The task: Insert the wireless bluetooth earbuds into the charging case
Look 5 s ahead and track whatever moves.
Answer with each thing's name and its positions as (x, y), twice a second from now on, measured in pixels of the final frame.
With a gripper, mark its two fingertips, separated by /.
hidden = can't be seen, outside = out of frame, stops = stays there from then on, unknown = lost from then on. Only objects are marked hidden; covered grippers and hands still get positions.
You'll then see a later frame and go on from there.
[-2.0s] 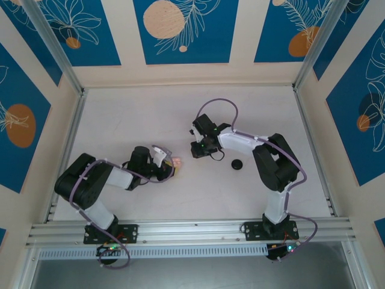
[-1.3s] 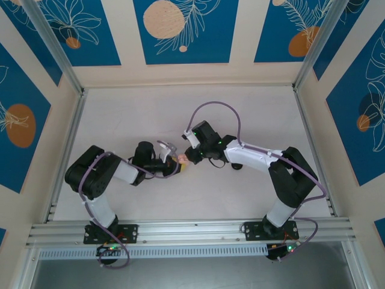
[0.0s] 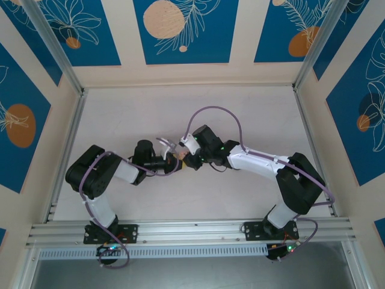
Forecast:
robot's right gripper: (185, 159)/(187, 157) (184, 159)/(187, 156) (187, 153)/(190, 150) (188, 151)/(193, 150) (182, 155)/(188, 154) (181, 156)/(187, 156) (181, 157)/(185, 156) (185, 155)/(188, 155) (185, 152)/(188, 152) stops

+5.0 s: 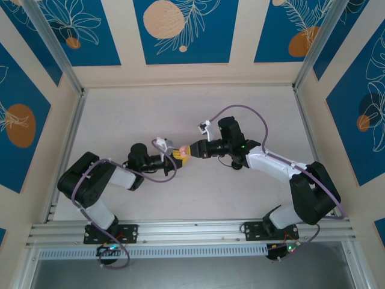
pink charging case: (183, 153) (183, 154) (185, 154) (185, 154) (186, 154) (186, 154) (186, 154) (186, 155) (186, 157) (192, 155) (205, 157)
robot's left gripper: (187, 156)/(188, 158) (188, 157)/(189, 159) (188, 157)/(189, 160) (188, 157)/(189, 160) (188, 158)/(188, 160) (188, 158)/(188, 160) (187, 158)/(188, 160) (187, 159)/(188, 161) (187, 158)/(188, 161) (193, 158)/(194, 159) (206, 161)/(207, 161)
robot's right gripper: (187, 151)/(189, 151) (190, 154)/(191, 154) (192, 153)/(195, 152) (191, 151)/(195, 150) (191, 150)/(193, 150) (189, 152)/(191, 151) (190, 148)/(196, 146) (185, 150)/(190, 148) (188, 151)/(190, 150) (208, 141)/(213, 143) (226, 148)/(232, 152)

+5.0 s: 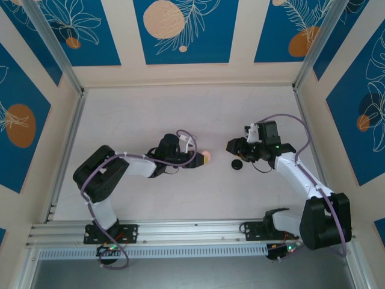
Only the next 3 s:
pink charging case: (205, 157) (204, 164) stops
robot's left gripper: (206, 161)/(207, 161) (203, 168)/(207, 168) (195, 170)/(202, 169) (159, 141)/(179, 144) (113, 142)/(136, 143) (110, 142)/(132, 142) (109, 136)/(130, 135)
robot's right gripper: (226, 148)/(232, 152) (232, 153)/(238, 158) (237, 152)/(243, 157) (243, 143)/(259, 150) (255, 144)/(274, 149) (252, 135)/(270, 138) (241, 136)/(260, 135)

